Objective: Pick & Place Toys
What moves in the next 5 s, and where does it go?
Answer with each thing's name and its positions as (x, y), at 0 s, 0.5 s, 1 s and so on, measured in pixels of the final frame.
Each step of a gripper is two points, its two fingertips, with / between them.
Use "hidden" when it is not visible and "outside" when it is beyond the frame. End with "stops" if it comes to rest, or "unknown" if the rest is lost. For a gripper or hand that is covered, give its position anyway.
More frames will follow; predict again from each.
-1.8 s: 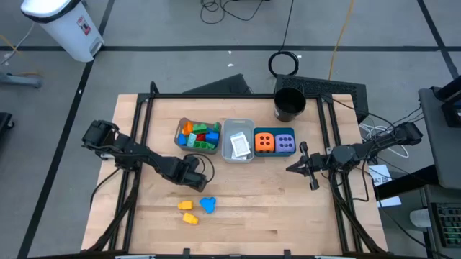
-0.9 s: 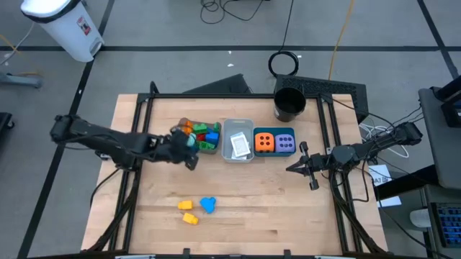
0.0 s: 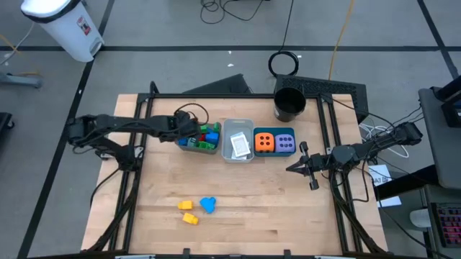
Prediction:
yellow block: (185, 205) (185, 205) (185, 205) (186, 205) (186, 206) (187, 206) hidden hidden hidden hidden (200, 131)
robot's left gripper: (183, 127)/(188, 129) (180, 127)/(189, 131) (184, 130)/(194, 136) (197, 170)/(201, 182) (190, 201)/(189, 216) (187, 195)/(188, 209) (187, 196)/(188, 209) (188, 199)/(188, 206) (191, 188)/(192, 193) (196, 152)/(199, 157) (200, 131)/(204, 135)

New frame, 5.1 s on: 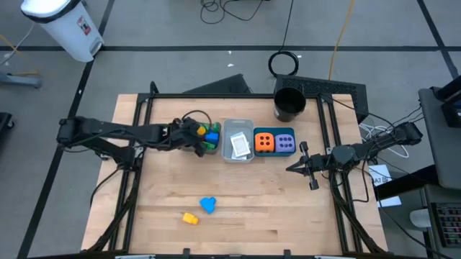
yellow block: (200, 131) hidden hidden hidden (202, 141) stops
robot's left gripper: (200, 131)/(204, 135) (200, 133)/(205, 137) (200, 133)/(206, 138) (200, 127)/(207, 135) (208, 159)/(209, 171) (207, 198)/(203, 212) (208, 196)/(207, 209) (209, 191)/(208, 204) (209, 190)/(209, 201) (210, 194)/(210, 195) (210, 193)/(210, 193)

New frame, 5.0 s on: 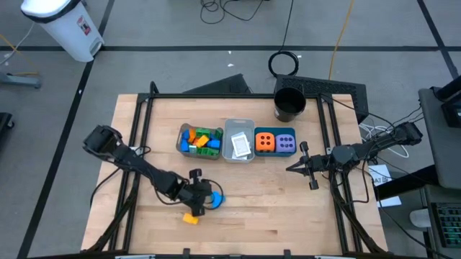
light blue block: (216, 200) (217, 200) (224, 198) (242, 193) (242, 193) (242, 193) (237, 193) (223, 194) stops
robot's left gripper: (210, 193)/(210, 193) (209, 190)/(210, 195) (217, 188)/(219, 198) (225, 191)/(226, 196) (234, 187)/(233, 195) (243, 187)/(242, 199) (234, 191)/(234, 199) (222, 194)/(222, 200) (223, 195)/(222, 202) (226, 193)/(225, 200) (216, 176)/(213, 191)

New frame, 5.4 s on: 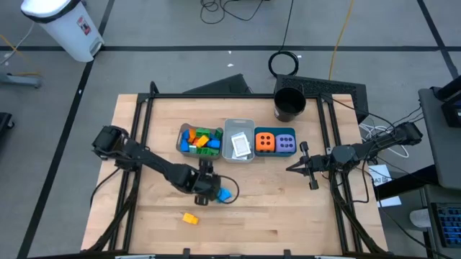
robot's left gripper: (214, 174)/(213, 187) (221, 182)/(217, 194) (219, 195)/(214, 207) (224, 196)/(220, 209) (224, 195)/(220, 208) (225, 199)/(221, 207) (225, 197)/(223, 202) (209, 159)/(210, 165) (191, 138)/(194, 142) (186, 138)/(191, 144) (188, 135)/(195, 145)

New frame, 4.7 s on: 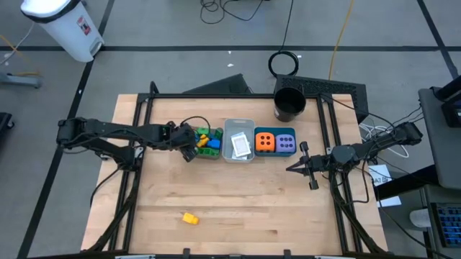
yellow block: (190, 219) (190, 219) (190, 219) (190, 219) (192, 215) (199, 194) (206, 172) (209, 133) (213, 134) stops
robot's left gripper: (186, 136)/(193, 145) (191, 142)/(197, 153) (200, 199)/(196, 213) (195, 212)/(191, 226) (192, 211)/(189, 225) (194, 212)/(192, 218) (207, 173)/(208, 180) (207, 131)/(211, 135) (208, 134)/(213, 138) (208, 137)/(215, 143) (207, 132)/(214, 139)

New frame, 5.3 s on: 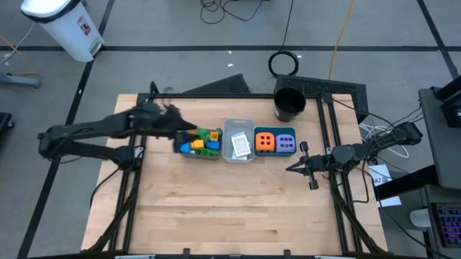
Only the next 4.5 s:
robot's left gripper: (199, 127)/(202, 136) (162, 127)/(159, 138) (172, 136)/(171, 145) (181, 146)/(179, 157) (182, 144)/(180, 155) (184, 148)/(182, 159) stops
robot's right gripper: (286, 170)/(286, 170) (286, 170)/(286, 170) (286, 170)/(286, 170) (286, 170)/(286, 170) (286, 170)/(286, 170) (286, 170)/(286, 170) (286, 168)/(286, 168) (291, 164)/(291, 164) stops

